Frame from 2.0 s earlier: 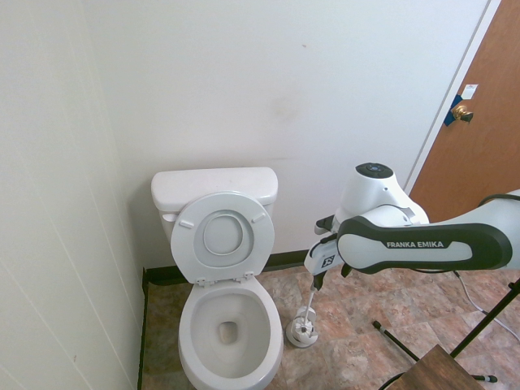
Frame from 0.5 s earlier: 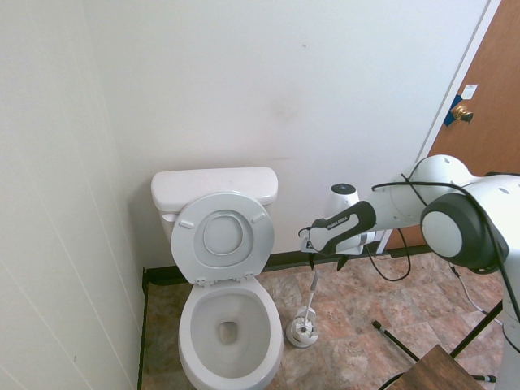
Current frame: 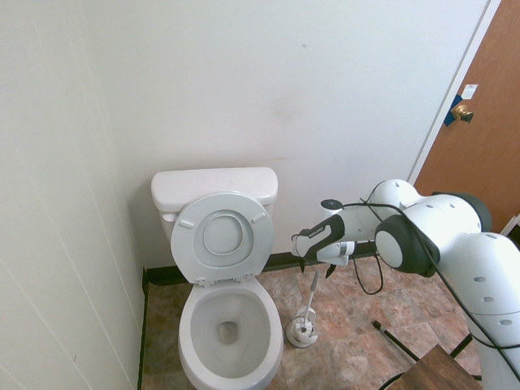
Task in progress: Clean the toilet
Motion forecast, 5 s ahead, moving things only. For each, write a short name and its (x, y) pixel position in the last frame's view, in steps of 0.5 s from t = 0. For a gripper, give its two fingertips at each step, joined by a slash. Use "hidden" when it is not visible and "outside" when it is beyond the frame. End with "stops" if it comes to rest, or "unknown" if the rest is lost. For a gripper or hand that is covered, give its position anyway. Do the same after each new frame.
white toilet brush: (307, 311) (307, 311) (307, 311) (307, 311) (308, 312) (309, 313) (311, 317) (314, 318) (323, 310) (321, 295) (300, 289)
robot gripper: (303, 273)/(326, 278) (302, 276)/(323, 282) (302, 279)/(323, 284) (304, 281)/(322, 286) (308, 284)/(320, 287) (313, 289)/(322, 290) (317, 298)/(323, 298) (320, 308)/(326, 307) (329, 299)/(335, 298) (329, 283)/(336, 282) (309, 276)/(316, 275)

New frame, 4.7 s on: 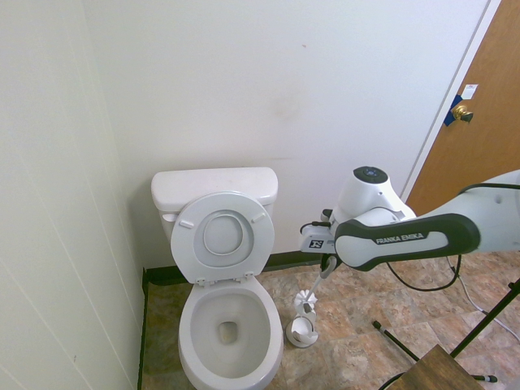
white toilet brush: (314, 288) (289, 291) (267, 294) (246, 297) (230, 303) (222, 306) (213, 315) (213, 330) (221, 336) (234, 326) (240, 312)
robot gripper: (322, 273)/(329, 272) (297, 278)/(305, 278) (273, 283)/(281, 282) (249, 287)/(257, 287) (228, 295)/(236, 295) (215, 295)/(223, 295) (205, 306)/(212, 306) (204, 327)/(211, 327) (215, 335)/(222, 335) (231, 323)/(238, 323) (238, 305)/(246, 305)

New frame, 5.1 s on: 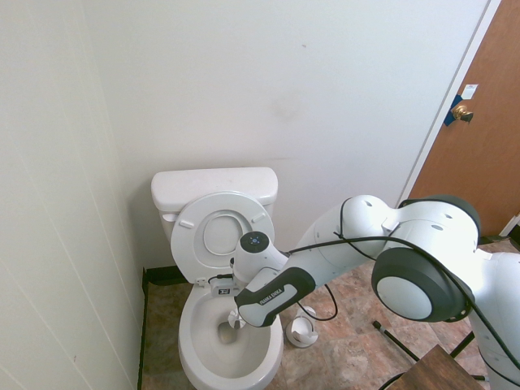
white toilet brush: (240, 311) (227, 319) (254, 298) (284, 276) (315, 256) (319, 268) (316, 281) (314, 289) (312, 292) (314, 294) (316, 298)
robot gripper: (238, 303)/(245, 303) (225, 307)/(232, 307) (256, 284)/(264, 284) (290, 258)/(298, 259) (325, 234)/(334, 235) (326, 243)/(334, 244) (322, 255)/(328, 256) (319, 264)/(325, 266) (315, 268)/(322, 269) (317, 271)/(325, 272) (322, 281)/(329, 281)

